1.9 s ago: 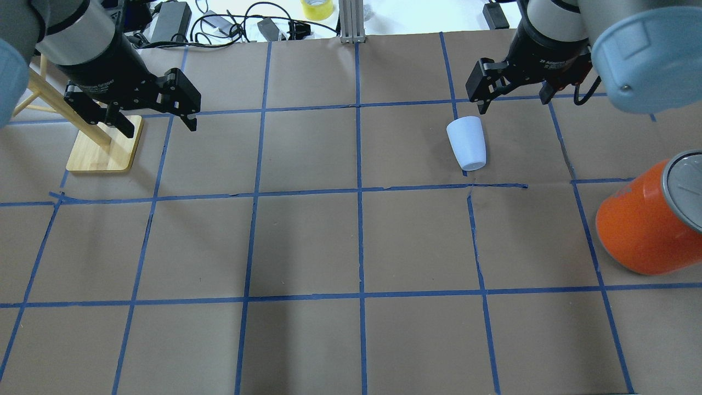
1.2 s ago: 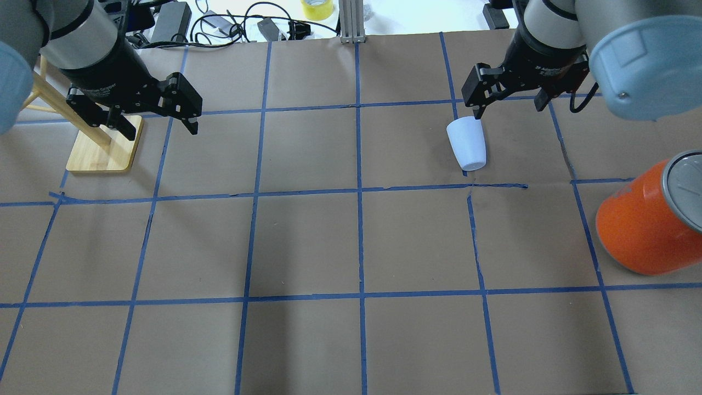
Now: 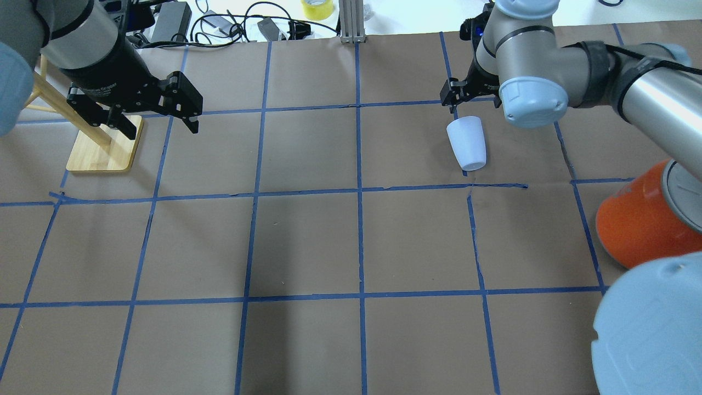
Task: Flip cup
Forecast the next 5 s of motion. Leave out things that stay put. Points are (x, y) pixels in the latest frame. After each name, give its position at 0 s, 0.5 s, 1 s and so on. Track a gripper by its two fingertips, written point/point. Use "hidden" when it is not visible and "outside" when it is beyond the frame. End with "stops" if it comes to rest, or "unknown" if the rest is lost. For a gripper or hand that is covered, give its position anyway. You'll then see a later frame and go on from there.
pale blue cup: (466, 143) (466, 143) (466, 143) (464, 143) (452, 141) (416, 145) (368, 151) (347, 163) (339, 176) stops
robot's left gripper: (137, 135)/(194, 129) (137, 136)/(194, 129) (137, 135)/(194, 129) (134, 135)/(191, 128) (128, 131)/(187, 124) (122, 128)/(180, 122) (105, 125)/(164, 122) stops
robot's right gripper: (454, 107)/(495, 103) (453, 122)/(490, 118) (450, 131)/(487, 127) (450, 137)/(485, 132) (447, 134)/(477, 129) (394, 140)/(421, 125) (347, 157)/(363, 131) (333, 176)/(340, 146) (329, 189)/(330, 159) stops

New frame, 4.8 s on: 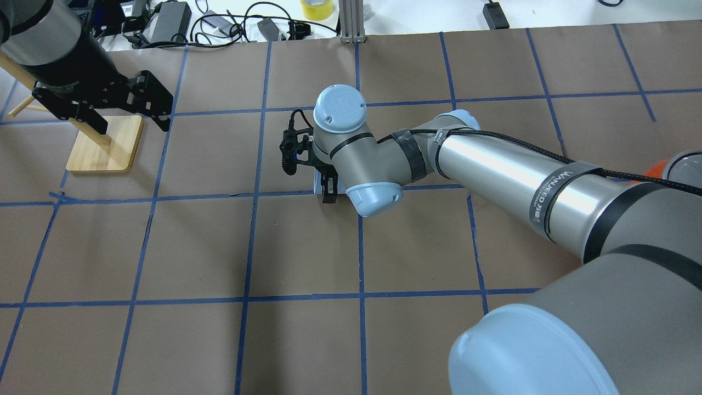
robot's left gripper: (107, 130)/(166, 127) (108, 130)/(166, 127) (108, 130)/(166, 127) (109, 131)/(167, 127) (115, 135)/(171, 131) (159, 131)/(206, 122) (227, 144)/(263, 131) (269, 158)/(303, 145) (287, 171)/(318, 157) (305, 179)/(337, 166) (314, 182)/(342, 170)
robot's right gripper: (328, 193)/(328, 162) (326, 190)/(329, 154) (328, 166)/(342, 131) (378, 137)/(405, 103) (454, 123)/(493, 94) (484, 124)/(536, 103) (480, 116)/(539, 107) (480, 110)/(540, 113) (481, 110)/(542, 113) (485, 111)/(547, 114) (486, 112)/(548, 115)

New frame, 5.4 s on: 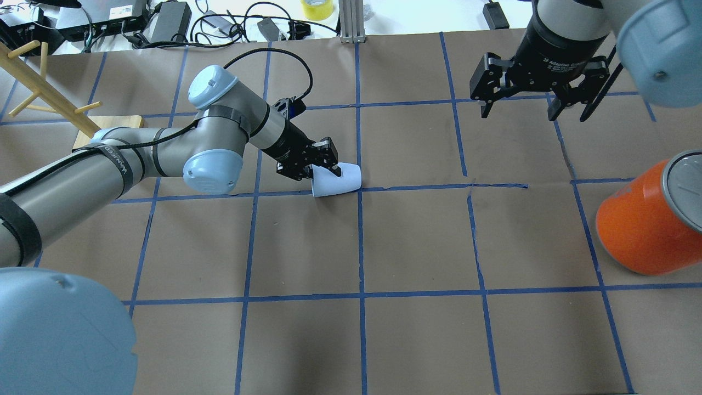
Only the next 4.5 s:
pale blue cup: (336, 179) (309, 163) (282, 150) (242, 126) (215, 124) (209, 129) stops
robot's left gripper: (324, 176)/(337, 170) (317, 146)/(319, 145) (284, 130)/(286, 129) (243, 109)/(245, 109) (220, 114)/(222, 114) (219, 119)/(221, 120) (215, 121)/(222, 121) (187, 112)/(222, 114) (146, 102)/(198, 99) (125, 115)/(183, 111)

